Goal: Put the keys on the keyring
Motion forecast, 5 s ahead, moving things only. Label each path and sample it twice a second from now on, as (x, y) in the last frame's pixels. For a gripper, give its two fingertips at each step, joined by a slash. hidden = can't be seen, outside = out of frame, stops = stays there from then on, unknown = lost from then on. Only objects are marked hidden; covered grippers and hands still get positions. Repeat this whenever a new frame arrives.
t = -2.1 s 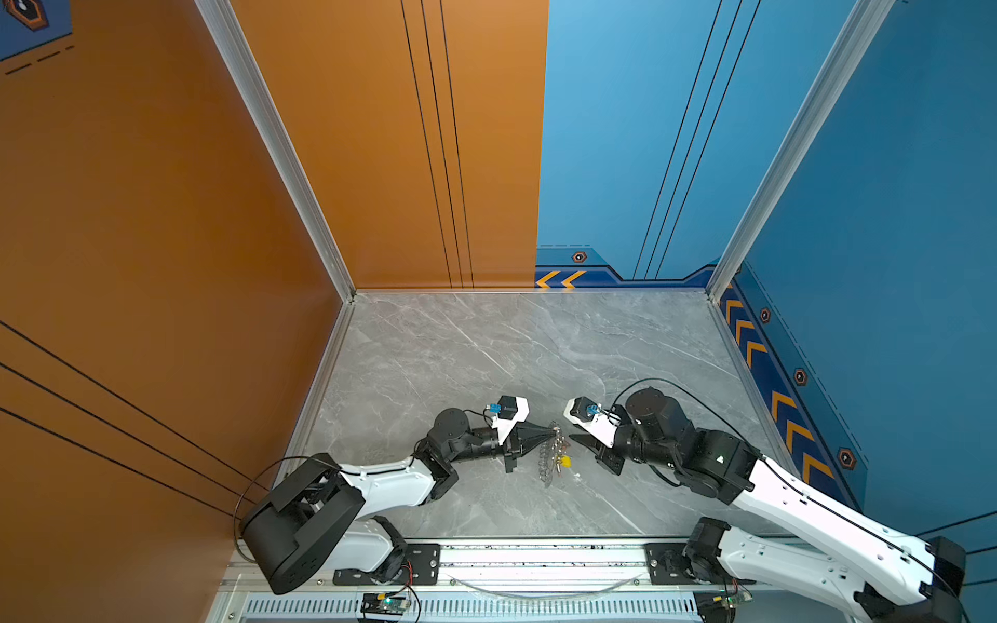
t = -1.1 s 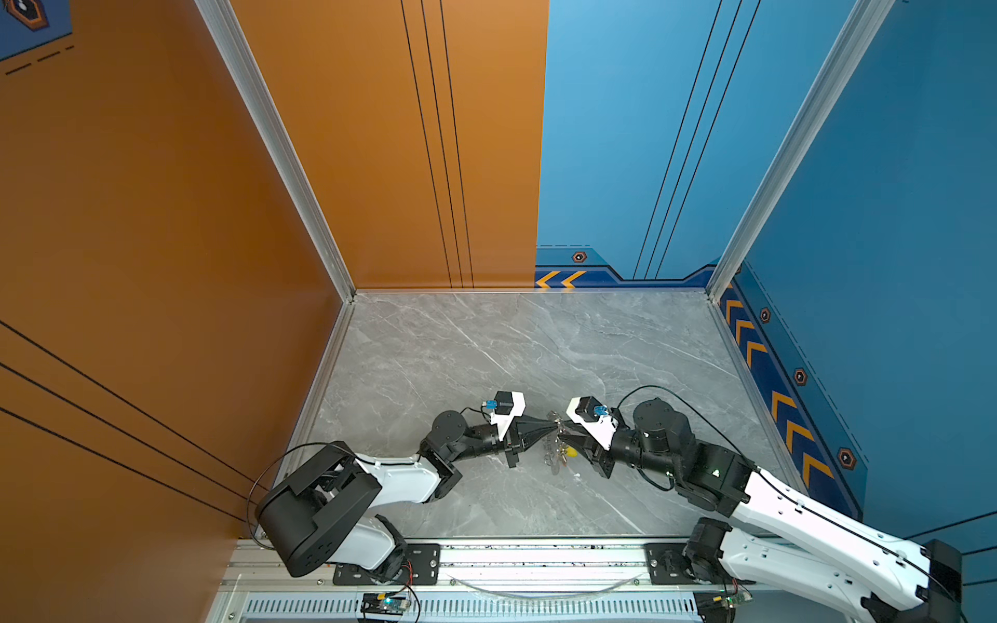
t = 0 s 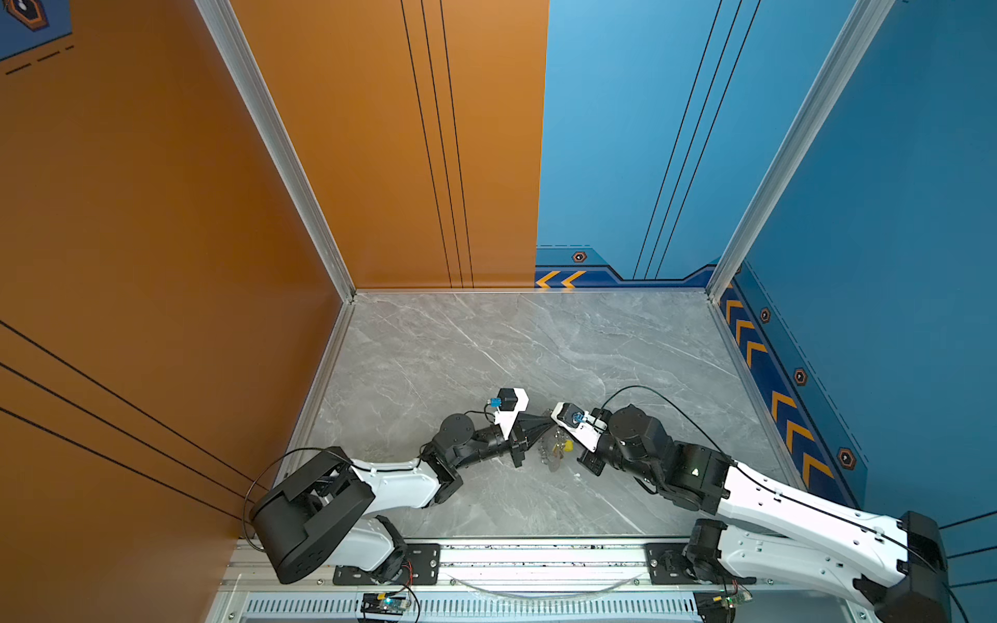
large metal keyring: (551, 442) (558, 443) (562, 453) (561, 456) stops
yellow-capped key: (567, 444) (557, 454) (563, 442) (565, 446) (566, 449) (567, 452) (565, 457) (564, 471) stops
red-capped key: hidden hidden hidden hidden hidden (572, 446) (578, 454) (568, 471) (571, 465) (565, 480) hidden
robot's left gripper: (556, 421)/(556, 421) (558, 417)/(558, 417) (562, 424)/(562, 424) (562, 427)/(562, 427) (562, 429)/(562, 429) (563, 433)/(563, 433) (563, 434)/(563, 434) (561, 446)/(561, 447) stops
robot's right gripper: (560, 428)/(561, 426) (557, 439)/(563, 427) (573, 422)/(578, 412) (570, 428)/(573, 421) (571, 430)/(573, 425) (566, 433)/(567, 430) (565, 434)/(567, 430) (563, 446)/(563, 445) stops

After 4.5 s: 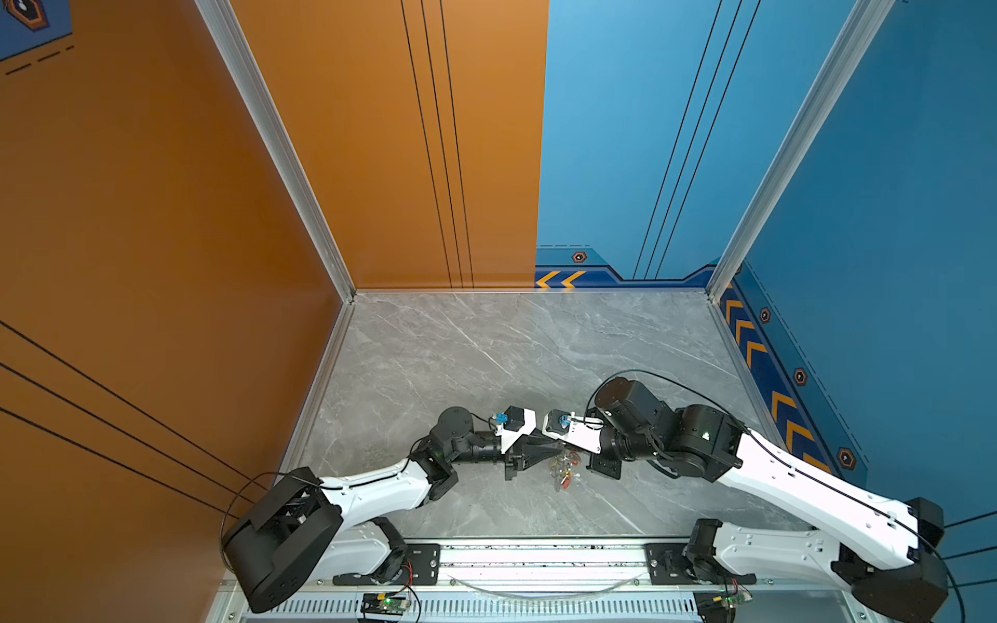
large metal keyring: (565, 461) (562, 462) (558, 463) (556, 459) (556, 448) (555, 444) (555, 437) (556, 422) (555, 428) (559, 443) (561, 451)
yellow-capped key: (565, 472) (563, 470) (560, 467) (558, 461) (558, 450) (554, 443) (550, 435) (552, 419) (560, 421) (567, 445) (565, 450)
red-capped key: (565, 480) hidden hidden hidden hidden hidden hidden hidden hidden (563, 437) (564, 447)
robot's left gripper: (558, 440)/(559, 450) (559, 443)/(560, 450) (560, 448)/(560, 449) (557, 437)/(557, 437) (554, 421)/(554, 421) (554, 419)/(554, 419) (554, 414)/(554, 414) (552, 402)/(552, 402) (554, 405)/(554, 405) (561, 422)/(561, 423) (563, 430)/(563, 430)
robot's right gripper: (567, 446)/(567, 445) (565, 447)/(565, 447) (564, 447)/(564, 447) (574, 436)/(577, 426) (564, 435)/(568, 425) (561, 423)/(563, 419) (560, 421)/(560, 420) (556, 409)/(556, 409) (571, 413)/(579, 401) (569, 423)/(574, 415) (567, 428)/(568, 425)

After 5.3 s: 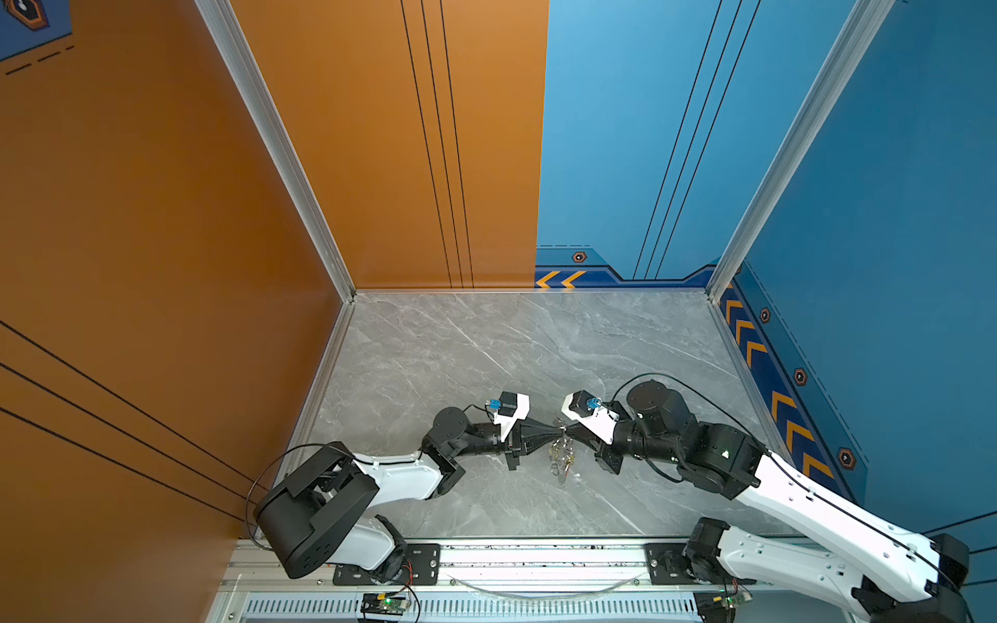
yellow-capped key: (565, 453) (567, 466) (572, 472) (566, 470) (557, 466) (557, 466) (556, 468) (559, 462) stops
red-capped key: (564, 452) (565, 462) (569, 464) (564, 465) (556, 465) (554, 471) (560, 472) (564, 464) (562, 464) (564, 467) hidden

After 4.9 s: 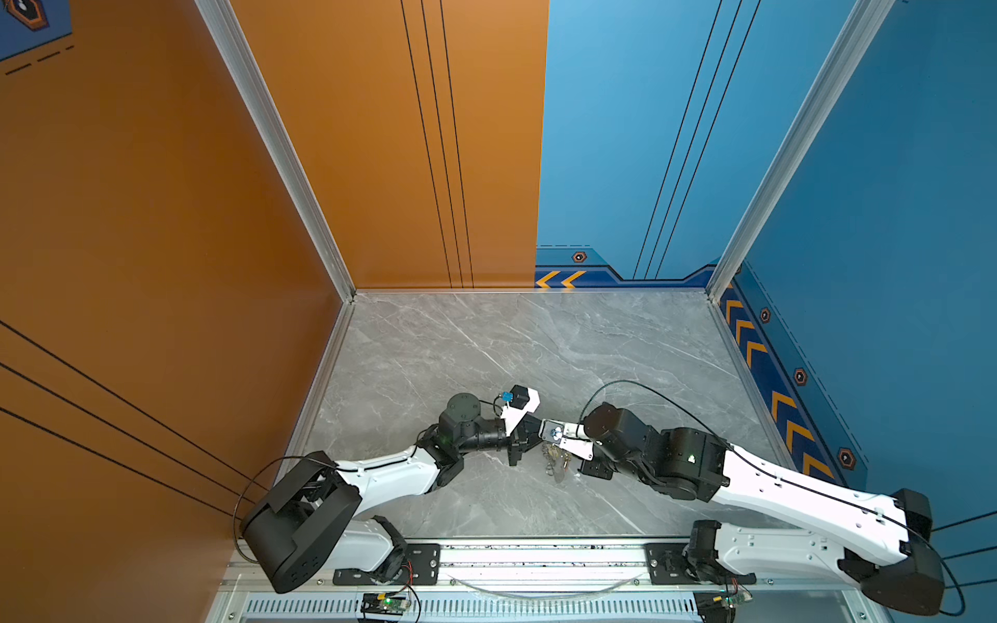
robot's left gripper: (558, 430)/(559, 430) (557, 428)/(557, 428) (553, 425)/(553, 425) (551, 423)/(551, 423) (550, 427)/(550, 427) (550, 428)/(550, 428) (545, 429)/(545, 429) (544, 416)/(544, 416) (546, 421)/(547, 421) (549, 432)/(549, 432) (553, 429)/(553, 429)
robot's right gripper: (568, 438)/(571, 429) (565, 430)/(567, 423) (564, 427)/(566, 423) (560, 426)/(560, 425) (557, 429)/(557, 428) (555, 432)/(556, 431) (551, 437)/(551, 436) (550, 422)/(551, 421) (550, 427)/(551, 427) (554, 437)/(554, 437) (559, 432)/(559, 431)

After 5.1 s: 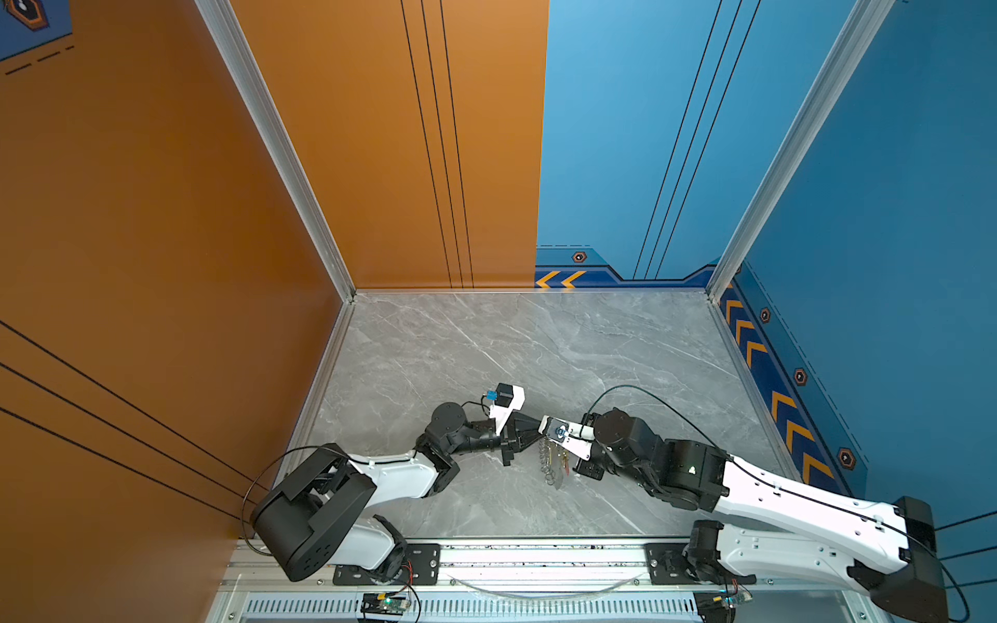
large metal keyring: (553, 458) (551, 445) (544, 417) (546, 410) (546, 409) (545, 408) (546, 406) (547, 403) (547, 420) (566, 432) (580, 435)
yellow-capped key: (559, 458) (559, 449) (550, 411) (554, 402) (551, 404) (554, 402) (552, 401) (548, 399) (523, 413) (527, 411) (540, 408)
red-capped key: hidden (556, 436) (550, 396) (550, 387) (551, 386) (551, 384) (551, 391) (551, 402) (519, 414) (522, 417) (537, 415)
robot's left gripper: (554, 429)/(554, 429) (553, 422)/(553, 422) (541, 397)/(541, 397) (540, 385)/(540, 385) (543, 384)/(543, 384) (542, 384)/(542, 384) (542, 383)/(542, 383) (532, 375)/(533, 376) (465, 364)/(486, 366) (444, 375)/(468, 375) (440, 376)/(465, 376)
robot's right gripper: (559, 433)/(560, 430) (570, 433)/(580, 417) (573, 435)/(587, 422) (557, 445)/(567, 431) (554, 441)/(562, 431) (553, 435)/(560, 428) (553, 425)/(558, 421) (556, 417)/(556, 416) (559, 421)/(559, 421) (586, 419)/(586, 418) (602, 426)/(603, 425)

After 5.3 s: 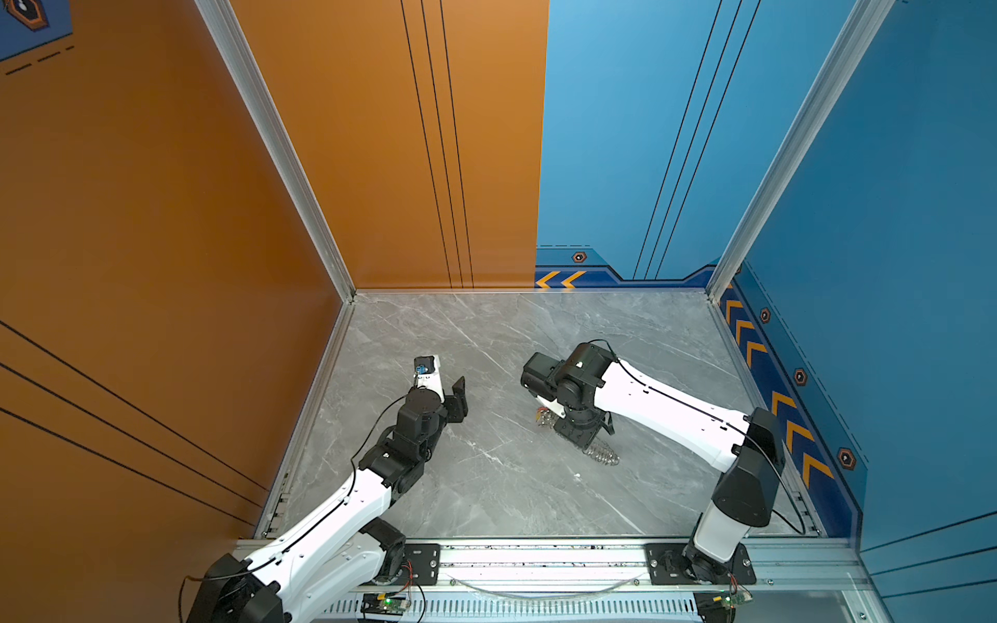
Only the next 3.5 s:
large metal keyring: (581, 435) (595, 421) (608, 407) (607, 412) (595, 430) stops
yellow-capped key: (544, 411) hidden hidden hidden (562, 394) stops
red-capped key: (541, 414) hidden hidden hidden hidden (589, 400) stops
robot's left gripper: (436, 380)/(462, 379) (431, 380)/(460, 378) (429, 380)/(459, 379) (427, 381)/(457, 379) (416, 382)/(448, 379) (414, 386)/(454, 384) (385, 383)/(427, 378) (380, 387)/(417, 382)
robot's right gripper: (587, 429)/(588, 429) (638, 378)/(639, 377) (623, 387)/(623, 387) (595, 414)/(595, 414) (562, 436)/(572, 426) (619, 400)/(640, 394) (664, 385)/(707, 393) (645, 381)/(685, 382)

